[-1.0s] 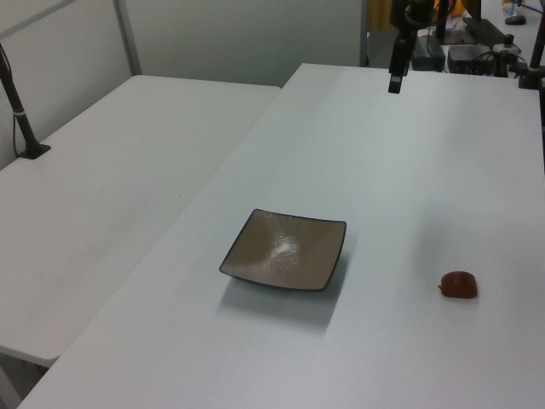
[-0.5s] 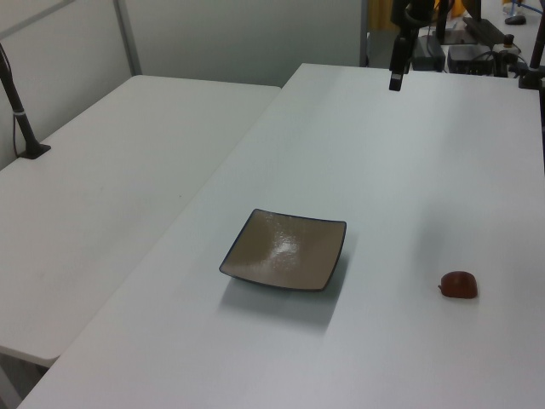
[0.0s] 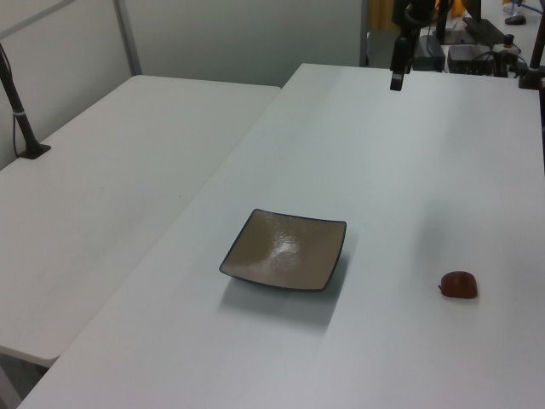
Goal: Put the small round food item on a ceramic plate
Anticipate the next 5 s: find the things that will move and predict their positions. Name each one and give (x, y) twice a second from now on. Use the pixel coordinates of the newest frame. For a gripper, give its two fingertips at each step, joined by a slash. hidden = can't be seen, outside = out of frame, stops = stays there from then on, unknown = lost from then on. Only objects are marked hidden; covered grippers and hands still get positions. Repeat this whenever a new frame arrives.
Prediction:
small dark red food item: (459, 285) (459, 285) (459, 285) (459, 285) (459, 285) (459, 285) (459, 285) (459, 285) (458, 283) (454, 280) (435, 247)
gripper: (405, 75)/(397, 91) (413, 86)/(409, 104) (431, 107)/(431, 129) (450, 142)/(453, 170) (468, 185)/(473, 214) (467, 224)/(471, 254) (465, 249)/(468, 279) (463, 264)/(466, 294) (465, 277)/(466, 296) (464, 285)/(464, 289) (442, 255)/(442, 259)

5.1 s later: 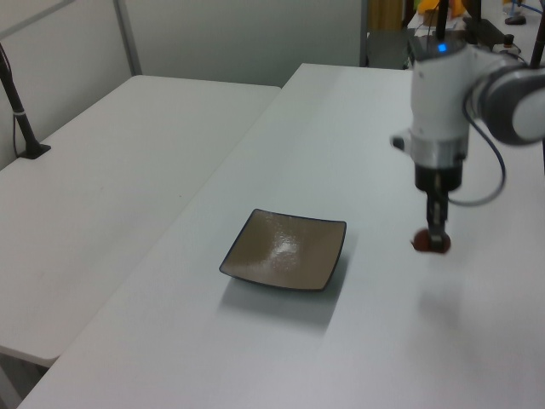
small dark red food item: (432, 241) (404, 161) (391, 160) (347, 181) (303, 212) (285, 239) (283, 253) stops
gripper: (437, 245)/(437, 248) (409, 161)/(408, 164) (399, 163)/(398, 166) (352, 188)/(351, 191) (303, 214)/(302, 217) (290, 245)/(288, 250) (294, 251)/(288, 264) (294, 238)/(285, 260) (311, 160)/(299, 179) (402, 70)/(387, 84) (414, 72)/(401, 86)

